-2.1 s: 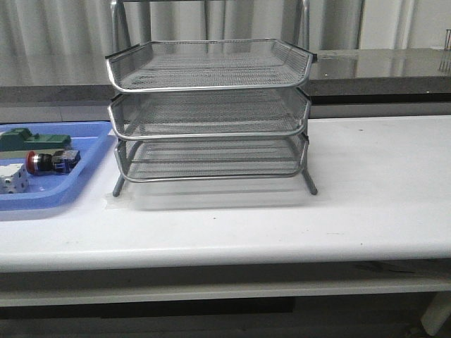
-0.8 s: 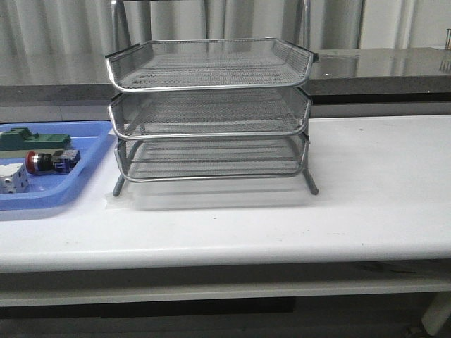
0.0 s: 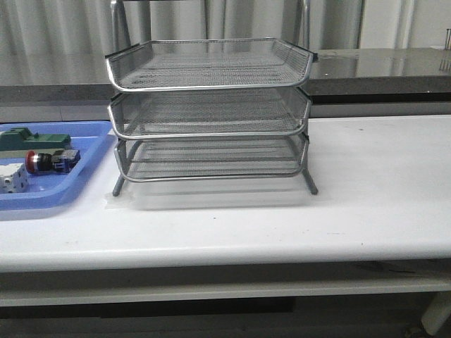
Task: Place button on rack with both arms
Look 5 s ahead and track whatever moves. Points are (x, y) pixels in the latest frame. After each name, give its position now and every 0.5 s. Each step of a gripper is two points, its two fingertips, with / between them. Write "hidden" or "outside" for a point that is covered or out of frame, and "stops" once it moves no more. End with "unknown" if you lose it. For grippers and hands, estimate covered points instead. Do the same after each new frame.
middle silver mesh tray: (209, 113) (209, 113) (209, 113) (209, 113) (209, 112) (209, 110) (207, 109) (207, 112) (207, 118) (206, 126) (205, 131)
robot's right gripper: outside (393, 110)/(405, 120) (337, 98)/(355, 117) (300, 119)/(315, 136) (282, 120)/(296, 136) (280, 115)/(292, 130) (282, 118)/(289, 127) (282, 123)/(290, 132) (288, 143)/(296, 153) (298, 160)/(308, 171) (310, 169)/(317, 176)

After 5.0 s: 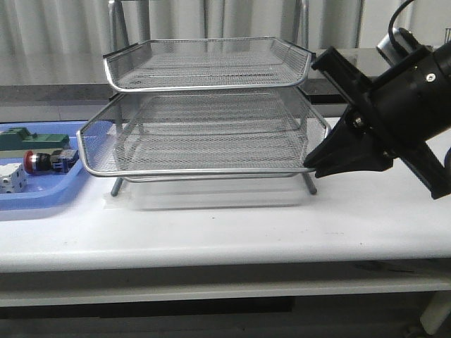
robot's right gripper: (310, 169)/(317, 176) (296, 149)/(328, 179) (296, 130)/(339, 168) (358, 109)/(412, 134) outside outside outside stops

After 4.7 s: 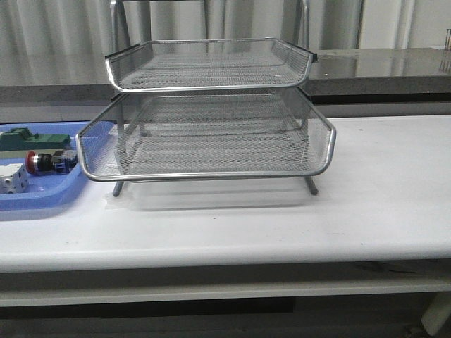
red-capped push button: (52, 162) (52, 162) (52, 162) (52, 162) (52, 162) (52, 162) (52, 162) (51, 162) (50, 163) (49, 151) (47, 123)
robot's left gripper: outside outside outside outside outside (11, 96)/(27, 115) (45, 124)/(56, 143) (65, 143)/(73, 162) (62, 156)/(68, 175) (64, 160)/(68, 174) (61, 144)/(63, 154)

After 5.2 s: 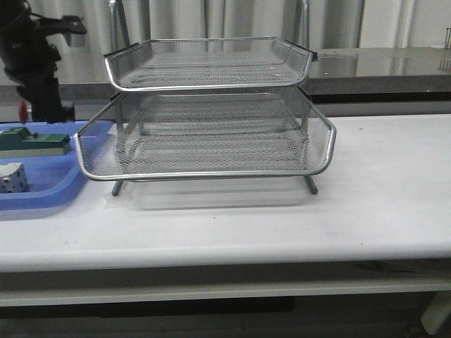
red-capped push button: (46, 112) (35, 23) hidden (137, 0) (165, 51) (175, 86) (182, 123) (187, 143) stops
robot's left gripper: (57, 112)/(61, 121) (39, 19)/(48, 28) outside outside (184, 46)/(190, 56) (194, 79)/(201, 91) (200, 111)/(207, 124) (198, 108)/(211, 128) (137, 11)/(157, 23) outside outside

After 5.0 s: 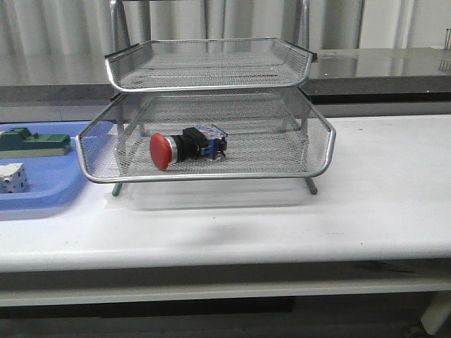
middle silver mesh tray: (206, 134) (206, 134) (206, 134) (206, 134) (206, 134) (206, 134) (206, 134) (206, 134) (206, 134) (207, 131) (208, 121)
red-capped push button: (188, 146) (188, 146) (188, 146) (188, 146) (188, 146) (188, 146) (188, 146) (188, 146) (188, 146) (190, 141) (194, 127)
robot's right gripper: outside outside outside outside outside outside outside (355, 188)/(355, 188) (262, 213)/(262, 213) (230, 200)/(230, 200) (225, 174)/(225, 174)

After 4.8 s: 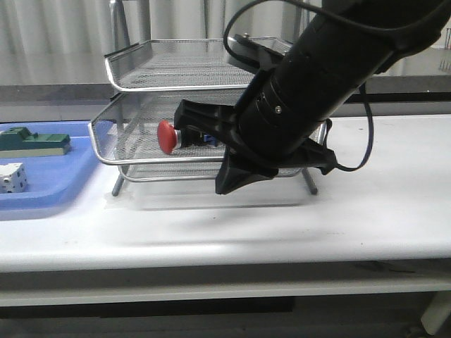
middle silver mesh tray: (208, 125) (209, 115) stops
red-capped push button: (192, 134) (197, 117) stops
robot's right gripper: (222, 186)/(222, 186) (230, 154)/(230, 154) (232, 152)/(232, 152) (235, 134)/(235, 134) (300, 101)/(300, 101) outside outside outside outside outside outside

